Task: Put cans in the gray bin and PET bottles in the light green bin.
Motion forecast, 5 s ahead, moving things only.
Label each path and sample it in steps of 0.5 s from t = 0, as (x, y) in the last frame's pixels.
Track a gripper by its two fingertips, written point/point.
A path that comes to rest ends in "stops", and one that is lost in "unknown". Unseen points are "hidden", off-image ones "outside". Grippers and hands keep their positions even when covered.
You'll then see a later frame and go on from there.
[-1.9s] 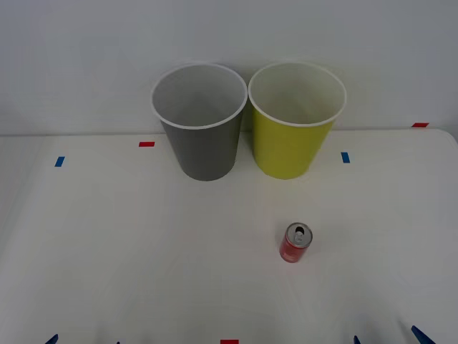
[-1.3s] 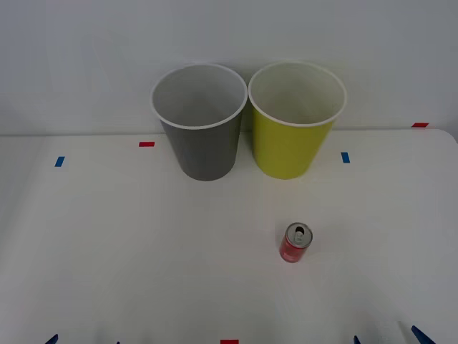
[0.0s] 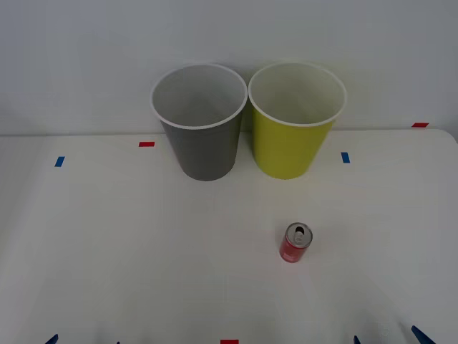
right gripper: (356, 336)/(413, 327) (356, 336)/(413, 327) (356, 337)/(413, 328) (352, 339)/(409, 330) (333, 324)/(389, 310) (305, 299)/(355, 279) (287, 273)/(335, 253) (282, 254)/(327, 239) (283, 245)/(322, 236) (284, 236)/(317, 233) (282, 231)/(310, 230)

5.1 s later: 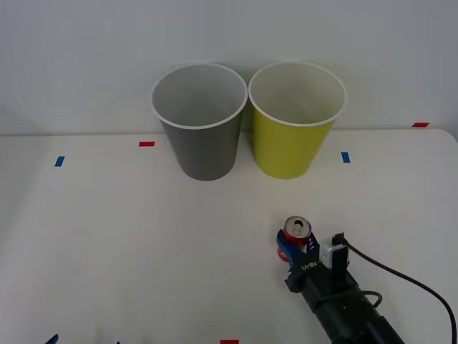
red soda can: (294, 239) (295, 223) (299, 199) (300, 173) (258, 119) (227, 70) (199, 57) (192, 54) (194, 78) hidden hidden
right gripper: (281, 231)/(308, 230) (279, 215)/(308, 211) (281, 192)/(312, 185) (280, 166)/(313, 157) (238, 112)/(271, 100) (208, 64)/(239, 54) (180, 52)/(210, 44) (175, 49)/(203, 41) (169, 50)/(200, 40) (195, 68)/(234, 55) (233, 92)/(282, 76)

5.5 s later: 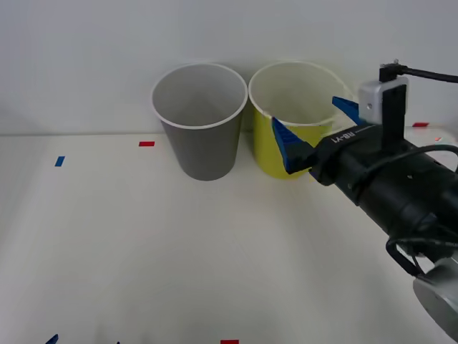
right gripper: (273, 118)/(333, 98) (323, 173)/(384, 166) (329, 185)/(387, 182) (342, 228)/(396, 225) (358, 287)/(412, 281) (362, 326)/(420, 318) (365, 339)/(423, 330) stops

